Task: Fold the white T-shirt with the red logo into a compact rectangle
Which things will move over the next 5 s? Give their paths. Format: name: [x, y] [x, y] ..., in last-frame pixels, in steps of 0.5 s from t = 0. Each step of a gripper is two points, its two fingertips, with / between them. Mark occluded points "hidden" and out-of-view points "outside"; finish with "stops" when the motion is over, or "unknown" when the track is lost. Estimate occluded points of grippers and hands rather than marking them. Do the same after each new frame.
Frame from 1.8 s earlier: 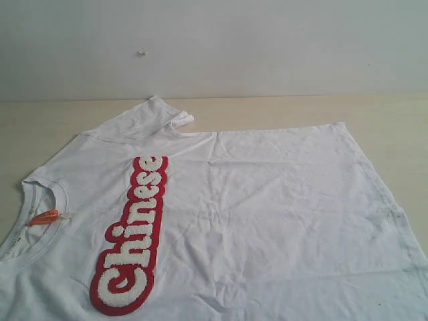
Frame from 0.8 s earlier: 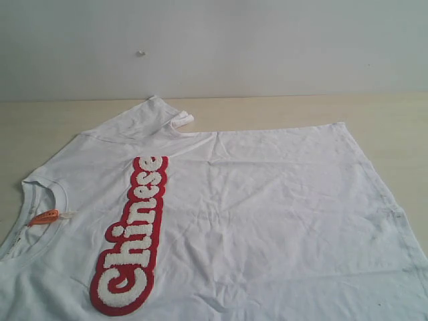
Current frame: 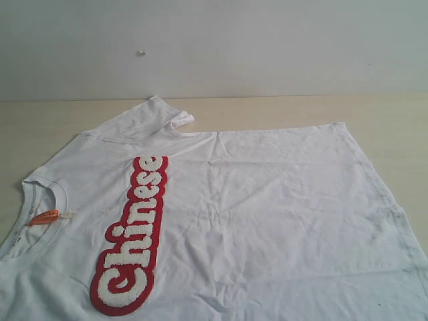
robot's left gripper: outside outside [9, 148]/[9, 149] [21, 197]/[16, 224] [22, 194]/[4, 243] [35, 173]/[25, 221] [38, 172]/[20, 219] [31, 195]/[10, 240] [32, 200]/[11, 245] stops
robot's right gripper: outside outside [381, 78]/[381, 78] [387, 177]/[396, 140] [386, 199]/[389, 153] [367, 163]/[381, 121] [370, 150]/[376, 108] [379, 216]/[367, 182] [390, 215]/[378, 181] [391, 218]/[377, 186] [393, 222]/[381, 191]

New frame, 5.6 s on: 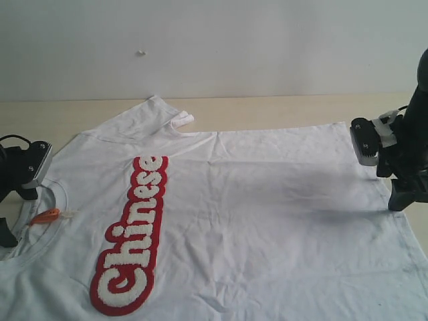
robot's left gripper: [33, 199]/[13, 244] [33, 199]/[13, 244] [33, 199]/[13, 244] [34, 198]/[13, 243] [35, 209]/[12, 253] [35, 209]/[12, 253] [35, 209]/[12, 253] [35, 209]/[13, 253] [32, 216]/[18, 244] [23, 231]/[21, 234] [11, 206]/[9, 209]
robot's right gripper: [391, 209]/[381, 177] [388, 217]/[378, 185] [388, 217]/[377, 186] [388, 217]/[377, 186] [387, 216]/[377, 185] [386, 216]/[377, 185] [386, 216]/[378, 185] [386, 216]/[378, 185] [383, 211]/[378, 189] [380, 200]/[380, 199] [379, 177]/[379, 176]

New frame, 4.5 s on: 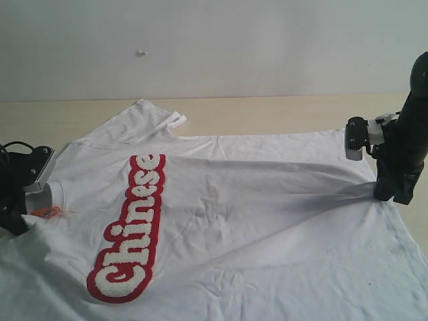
white T-shirt with red logo: [205, 227] [204, 223] [175, 186] [166, 134] [167, 108] [161, 148] [160, 184] [169, 153] [171, 141] [181, 142] [191, 141]
robot's left gripper: [23, 231]/[21, 234] [11, 206]/[9, 209] outside outside outside outside outside [20, 96]/[22, 100] outside outside outside
robot's right gripper: [380, 200]/[380, 199] [379, 177]/[379, 176] [385, 125]/[386, 124] [418, 59]/[419, 57] outside outside [371, 120]/[372, 120] [363, 107]/[364, 106] [370, 85]/[372, 84] [408, 46]/[409, 45] outside

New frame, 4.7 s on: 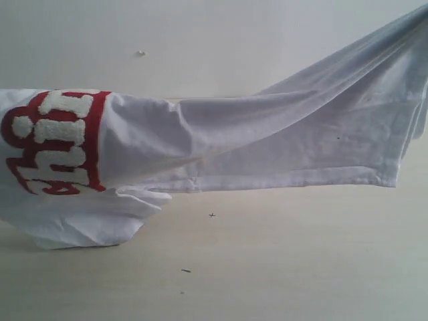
white T-shirt with red logo: [187, 142] [193, 140] [195, 153] [180, 213] [152, 220] [160, 197] [155, 189] [154, 187] [154, 177] [153, 177] [152, 173]
robot's left gripper: outside outside outside outside outside [26, 129]/[28, 133] outside/[16, 134] outside/[19, 127] outside/[16, 119] outside/[14, 125] outside/[16, 122]
robot's right gripper: outside outside outside outside [376, 137]/[378, 136] [329, 99]/[334, 97] [314, 84]/[336, 86] [310, 150]/[310, 150] stops

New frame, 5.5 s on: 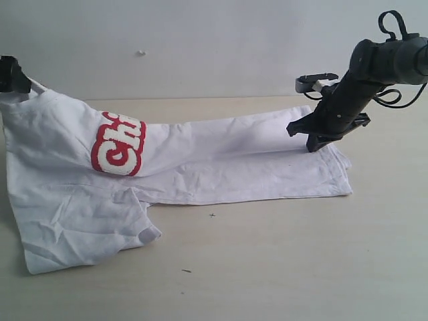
white T-shirt with red logo: [146, 171] [146, 168] [160, 178] [160, 179] [160, 179] [158, 189] [155, 199] [158, 191] [158, 186] stops
robot's left gripper: outside/[29, 88] outside/[18, 89] outside/[18, 69] [41, 128]/[64, 140] [111, 214]/[111, 216] [92, 266]/[91, 266] [66, 168]/[69, 172] [59, 160]/[60, 161] [59, 125]/[59, 125] [79, 147]/[79, 148] [68, 243]/[68, 243]
robot's right gripper: [312, 152]/[312, 152] [313, 153]/[313, 153] [315, 155]/[315, 155] [316, 154]/[316, 154] [316, 154]/[316, 154] [316, 154]/[316, 154] [315, 155]/[315, 155] [315, 155]/[315, 155] [315, 153]/[315, 153] [319, 110]/[320, 110] [319, 152]/[319, 152]

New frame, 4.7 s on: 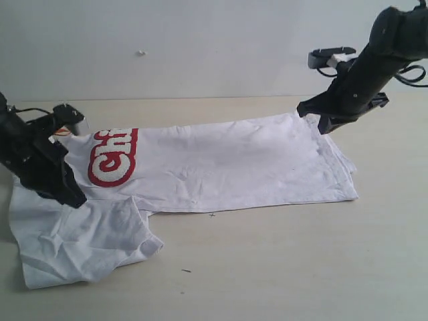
white T-shirt with red logo: [158, 186] [162, 188] [165, 190] stops
robot's left gripper: [82, 201]/[82, 201] [59, 248]/[59, 248] [58, 237]/[59, 237] [61, 227]/[64, 235] [117, 239]/[122, 269] [137, 227]/[154, 263] outside/[22, 106] [99, 125]/[100, 125] [146, 185]/[146, 185] [94, 240]/[110, 271] [102, 242]/[128, 270]
robot's right gripper: [321, 128]/[321, 128] [321, 160]/[321, 160] [332, 178]/[333, 178] [339, 182]/[340, 182] [333, 180]/[333, 180] [329, 178]/[329, 178] [327, 175]/[327, 175] [326, 174]/[327, 174] stops

